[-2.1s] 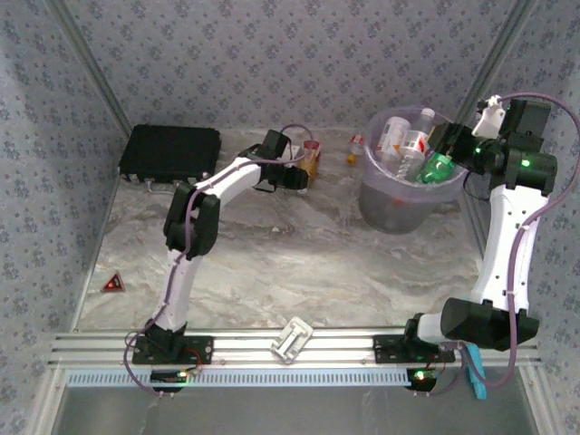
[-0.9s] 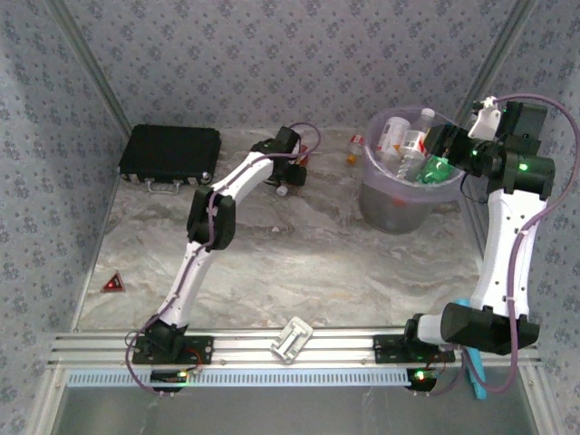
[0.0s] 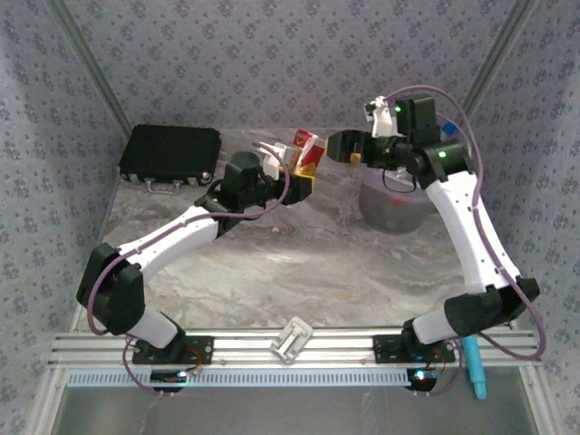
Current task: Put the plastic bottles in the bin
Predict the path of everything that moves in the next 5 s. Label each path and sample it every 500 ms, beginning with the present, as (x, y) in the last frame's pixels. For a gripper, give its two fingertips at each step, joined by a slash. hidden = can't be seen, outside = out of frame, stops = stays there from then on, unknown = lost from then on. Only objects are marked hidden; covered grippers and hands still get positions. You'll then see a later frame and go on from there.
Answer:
amber bottle with red and gold label: (304, 159) (318, 162) (339, 148) (390, 122) (410, 131) (401, 146) (394, 145) (390, 142) (387, 140) stops
robot's left gripper: (298, 174)/(313, 180) (310, 180)/(325, 187) (312, 169)/(334, 180) (313, 165)/(335, 174) (315, 169)/(337, 176) (315, 172)/(337, 179) (317, 171)/(338, 177) (318, 168)/(340, 174) (318, 166)/(340, 170) (312, 166)/(334, 165) (311, 164)/(332, 162)
robot's right gripper: (328, 147)/(356, 152) (312, 144)/(335, 149) (331, 130)/(348, 134) (427, 76)/(451, 84) (418, 103)/(441, 108) (399, 122)/(420, 125) (391, 119)/(412, 121) (386, 116)/(417, 118) (392, 125)/(413, 127) (403, 123)/(430, 128) (451, 131)/(478, 149)

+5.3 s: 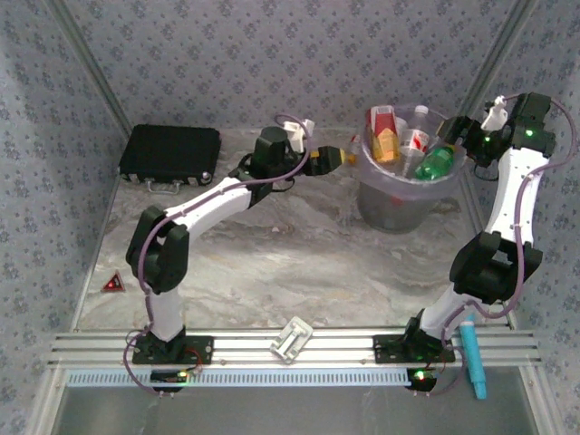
amber bottle with red and gold label: (385, 139) (344, 138) (285, 142) (258, 150) (279, 143) (264, 140) (259, 139) stops
small clear bottle with yellow cap: (355, 149) hidden hidden hidden hidden (356, 149) (357, 149) (358, 149) (360, 151) (362, 152) (369, 133)
translucent purple bin: (404, 170) (367, 167) (316, 170) (291, 175) (306, 164) (295, 167) stops
green plastic bottle: (434, 165) (392, 164) (335, 168) (313, 169) (333, 151) (313, 159) (305, 164) stops
clear bottle with white cap and red label: (414, 143) (374, 142) (316, 145) (290, 150) (307, 137) (295, 139) (291, 143) stops
clear bottle with white label: (395, 140) (355, 138) (298, 141) (271, 147) (287, 139) (277, 138) stops
clear bottle with blue cap: (435, 143) (396, 141) (339, 143) (312, 144) (325, 131) (316, 136) (313, 140) stops
robot's left gripper: (323, 157)/(342, 155) (328, 152)/(347, 150) (265, 164)/(291, 162) (231, 169)/(258, 166) (231, 174)/(258, 171) (237, 174)/(262, 172) stops
robot's right gripper: (441, 133)/(462, 148) (403, 141)/(423, 150) (335, 155)/(355, 155) (331, 146)/(359, 151) (341, 123)/(369, 133) (318, 130)/(342, 136) (338, 126)/(368, 133) (360, 122)/(387, 133) (347, 141)/(370, 152) (354, 148)/(369, 156) (367, 132)/(383, 138)

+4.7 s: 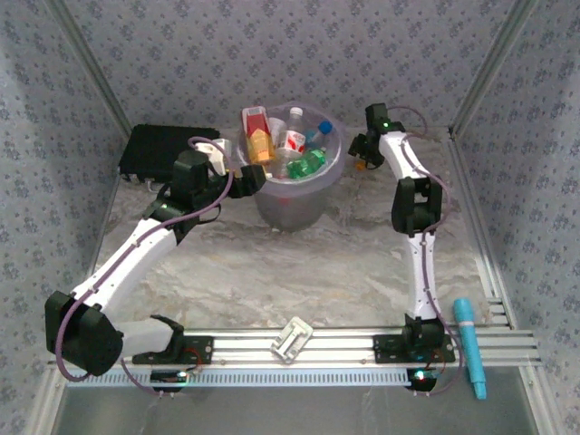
small clear bottle with yellow cap: (362, 152) (367, 119) (336, 123) (316, 135) stops
robot's left gripper: (238, 173)/(262, 170) (238, 173)/(263, 171) (238, 174)/(262, 170) (233, 150)/(259, 148) (245, 136)/(265, 134) (247, 137)/(264, 135) (240, 124)/(269, 123) (157, 165)/(195, 161) (152, 225)/(185, 218) (158, 214)/(189, 209) (162, 211)/(193, 207)
robot's right gripper: (356, 153)/(371, 159) (371, 120)/(389, 125) (317, 131)/(336, 131) (307, 138)/(338, 135) (307, 120)/(328, 119) (301, 127)/(320, 125) (298, 115)/(328, 112) (391, 151)/(425, 157) (387, 206)/(419, 210) stops

